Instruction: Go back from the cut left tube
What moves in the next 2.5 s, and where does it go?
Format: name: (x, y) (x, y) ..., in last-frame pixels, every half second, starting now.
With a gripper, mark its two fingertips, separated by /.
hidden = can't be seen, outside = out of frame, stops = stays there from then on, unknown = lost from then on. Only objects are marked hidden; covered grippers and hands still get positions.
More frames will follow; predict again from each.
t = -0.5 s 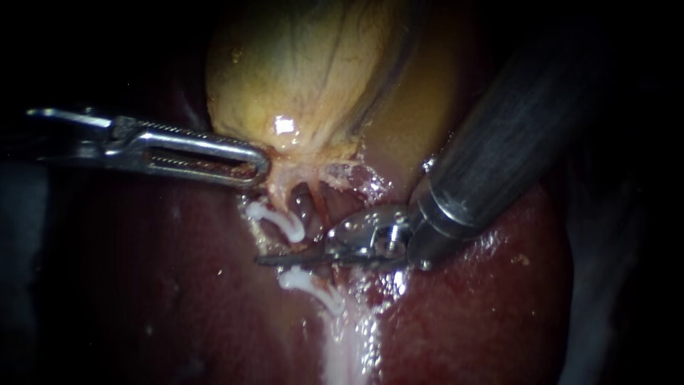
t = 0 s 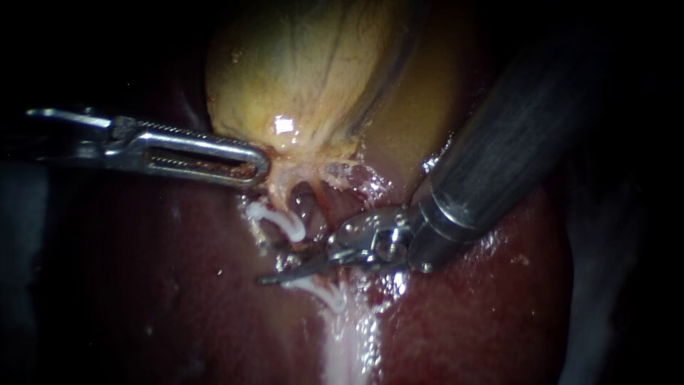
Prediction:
cut tube with white clip: (278, 210) (277, 209) (275, 208) (278, 208) (286, 211) (304, 218)
left gripper: (268, 165)/(266, 171) (267, 163)/(265, 169) (266, 161)/(264, 168) (270, 160)/(268, 167) (282, 161)/(280, 168) (305, 169)/(302, 176)
right gripper: (255, 280)/(260, 282) (307, 264)/(313, 288) (358, 248)/(366, 293) (395, 228)/(404, 287) (410, 200)/(420, 263) (416, 189)/(426, 253)

